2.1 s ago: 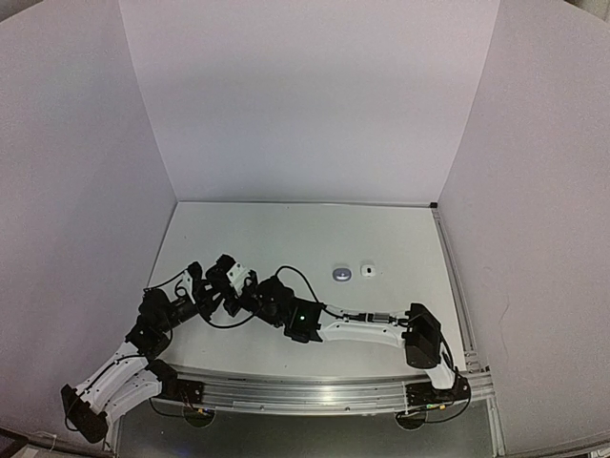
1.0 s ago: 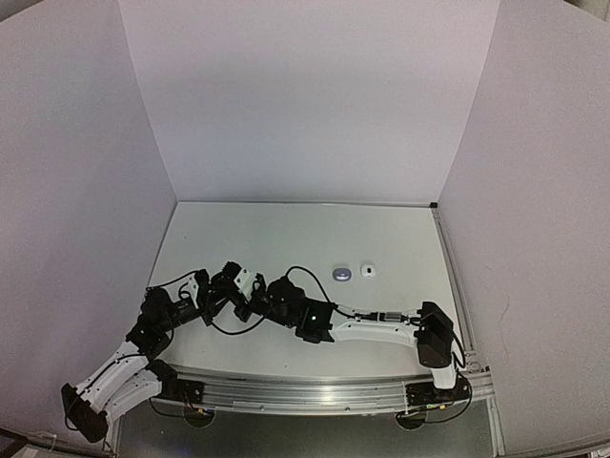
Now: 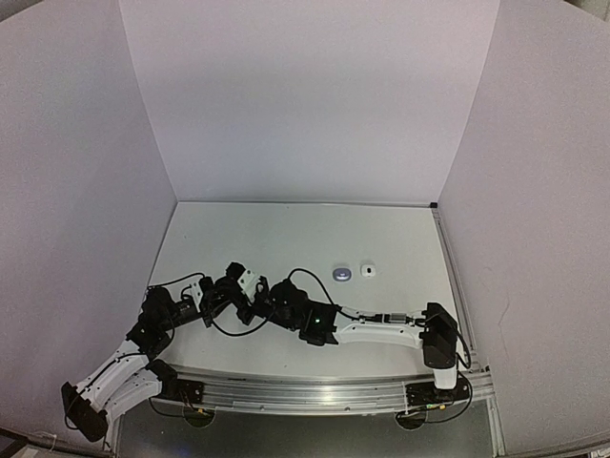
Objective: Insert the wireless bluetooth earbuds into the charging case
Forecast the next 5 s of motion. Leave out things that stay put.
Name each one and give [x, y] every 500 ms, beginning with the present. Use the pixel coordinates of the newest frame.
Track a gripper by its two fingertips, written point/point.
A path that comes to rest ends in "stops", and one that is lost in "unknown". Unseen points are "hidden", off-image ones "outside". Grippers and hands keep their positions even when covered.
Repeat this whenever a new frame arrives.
right gripper: [217, 281]/[219, 284] [219, 280]/[220, 284] [220, 280]/[221, 284] [216, 281]/[217, 285] [214, 281]/[215, 285] [214, 281]/[215, 285] [214, 281]/[215, 285] [218, 281]/[219, 287] [225, 280]/[224, 288] [242, 257]/[235, 266] [269, 234]/[255, 242]

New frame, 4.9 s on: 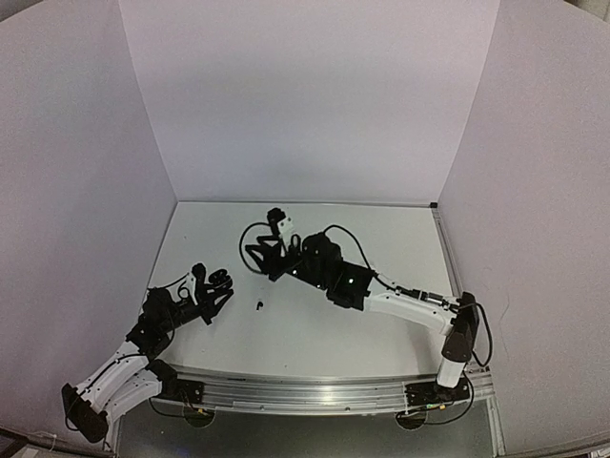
black charging case: [220, 279] [211, 277] [209, 277] [209, 277] [209, 277] [210, 277] [211, 277] [217, 272] [233, 254] [247, 245] [250, 245]
black earbud: [259, 305] [259, 305] [259, 305] hidden hidden hidden hidden hidden [264, 223] [252, 232] hidden
left gripper: [226, 281]/[234, 291] [217, 278]/[225, 288] [215, 278]/[223, 286] [214, 278]/[223, 286] [215, 278]/[223, 286] [216, 278]/[224, 287] [216, 278]/[224, 287] [223, 274]/[231, 284] [238, 257]/[244, 268] [251, 248]/[257, 257] [253, 247]/[260, 257]
right gripper: [257, 238]/[245, 247] [268, 282]/[262, 288] [261, 300]/[258, 307] [258, 303]/[253, 312] [257, 305]/[252, 313] [257, 305]/[254, 312] [256, 305]/[255, 310] [271, 258]/[269, 261] [268, 227]/[265, 229] [253, 229]/[251, 233] [248, 236]/[246, 240]

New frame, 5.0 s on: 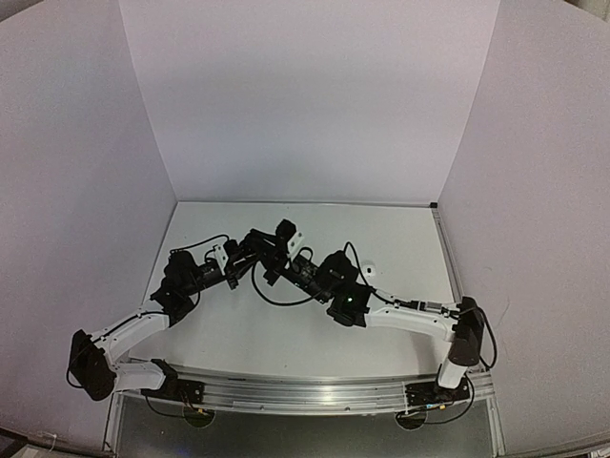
right gripper: [248, 237]/[246, 240] [244, 241]/[242, 245] [244, 242]/[242, 246] [243, 241]/[241, 245] [246, 243]/[244, 247] [247, 245]/[245, 248] [248, 246]/[246, 249] [249, 246]/[246, 250] [250, 245]/[245, 250] [253, 246]/[243, 256] [260, 251]/[246, 268]

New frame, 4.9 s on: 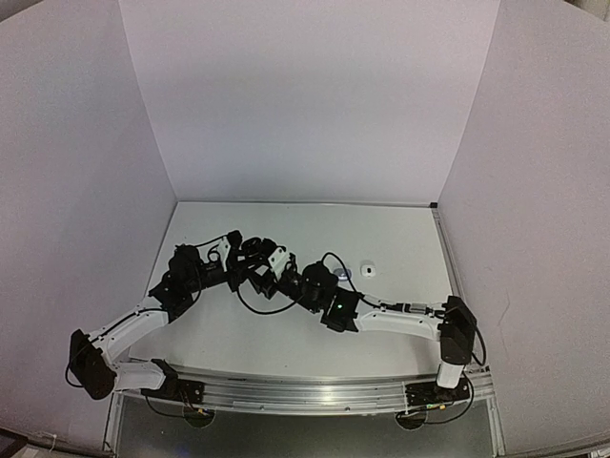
black charging case: [253, 247] [257, 258] [258, 263] [259, 267] [260, 268] [261, 273] stops
left gripper: [256, 250]/[263, 261] [263, 261]/[266, 276] [264, 267]/[265, 282] [264, 270]/[266, 286] [265, 272]/[267, 287] [266, 277]/[266, 290] [267, 280]/[266, 294] [266, 279]/[266, 293] stops
right gripper: [259, 251]/[244, 268] [262, 252]/[257, 269] [256, 258]/[251, 268] [253, 260]/[249, 268] [255, 257]/[251, 263] [263, 244]/[258, 250] [261, 251]/[257, 256] [266, 267]/[261, 279] [272, 267]/[264, 287] [265, 271]/[259, 287] [262, 272]/[257, 284]

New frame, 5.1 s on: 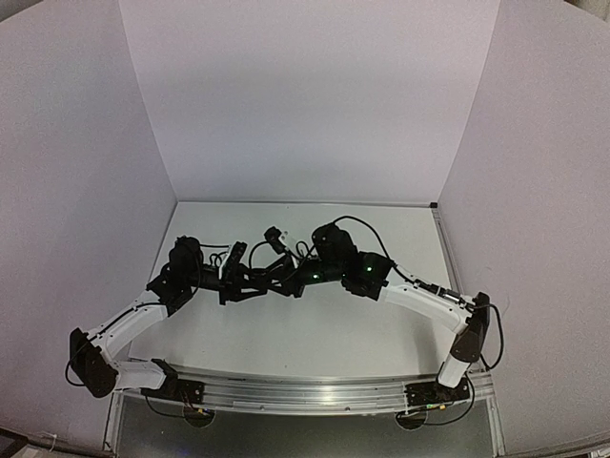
black charging case: [259, 276] [259, 278] [266, 280] [295, 281] [302, 281] [305, 279] stops
left gripper: [265, 275]/[268, 292] [264, 274]/[268, 295] [262, 274]/[266, 302] [252, 272]/[262, 302] [247, 276]/[260, 302] [245, 276]/[259, 302] [245, 276]/[259, 302] [245, 276]/[259, 302] [245, 276]/[259, 302] [242, 274]/[258, 299] [217, 275]/[227, 282]
right gripper: [261, 272]/[257, 283] [260, 275]/[257, 285] [266, 276]/[263, 286] [295, 277]/[292, 286] [303, 276]/[303, 284] [306, 274]/[306, 283] [304, 273]/[308, 281] [303, 272]/[312, 278] [303, 272]/[313, 279] [306, 270]/[316, 275] [372, 265]/[377, 276]

